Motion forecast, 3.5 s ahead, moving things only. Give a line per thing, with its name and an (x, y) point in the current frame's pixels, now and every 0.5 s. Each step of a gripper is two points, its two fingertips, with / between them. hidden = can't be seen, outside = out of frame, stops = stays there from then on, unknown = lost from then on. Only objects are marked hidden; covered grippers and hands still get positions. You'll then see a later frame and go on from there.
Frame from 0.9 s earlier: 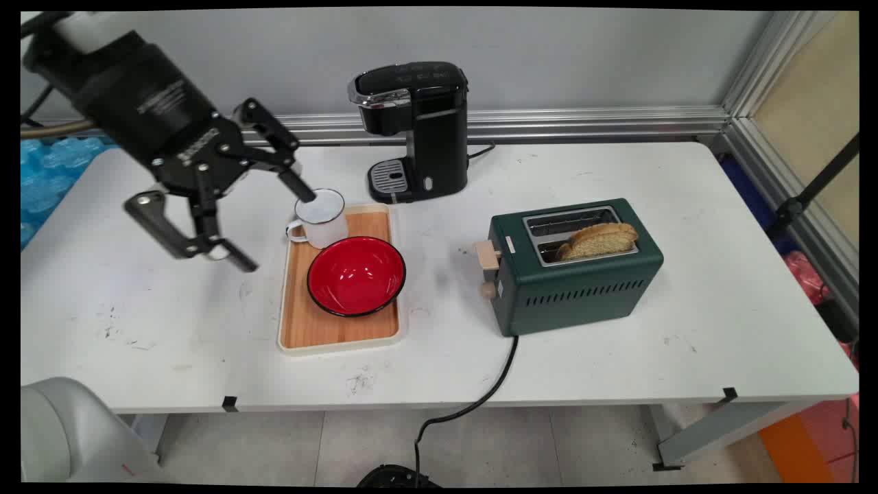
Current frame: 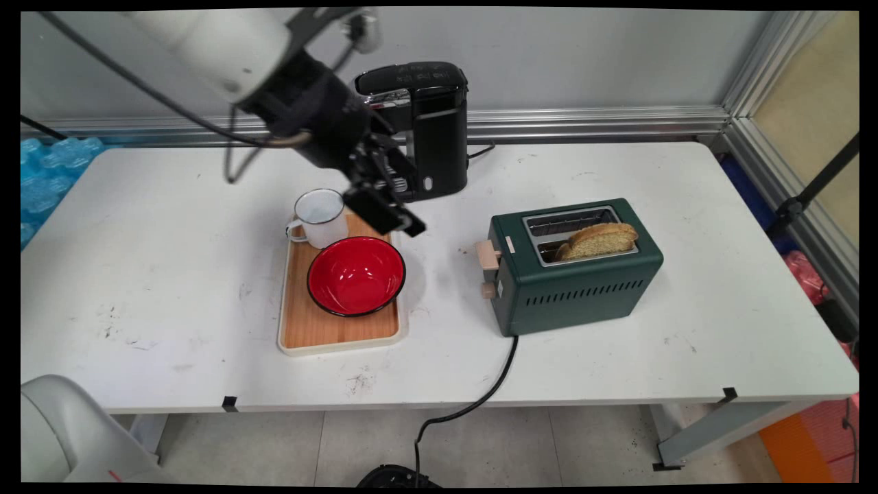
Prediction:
beige toaster lever: (486, 255) (486, 255) (486, 255) (486, 257) (487, 262) (487, 269) (487, 275) (487, 280)
black robot gripper: (418, 229)/(394, 225) (459, 228)/(444, 229) (478, 230)/(469, 234) (486, 240)/(477, 244) (491, 251)/(482, 256) (494, 260)/(485, 266) (495, 267)/(486, 273) (495, 273)/(486, 279)

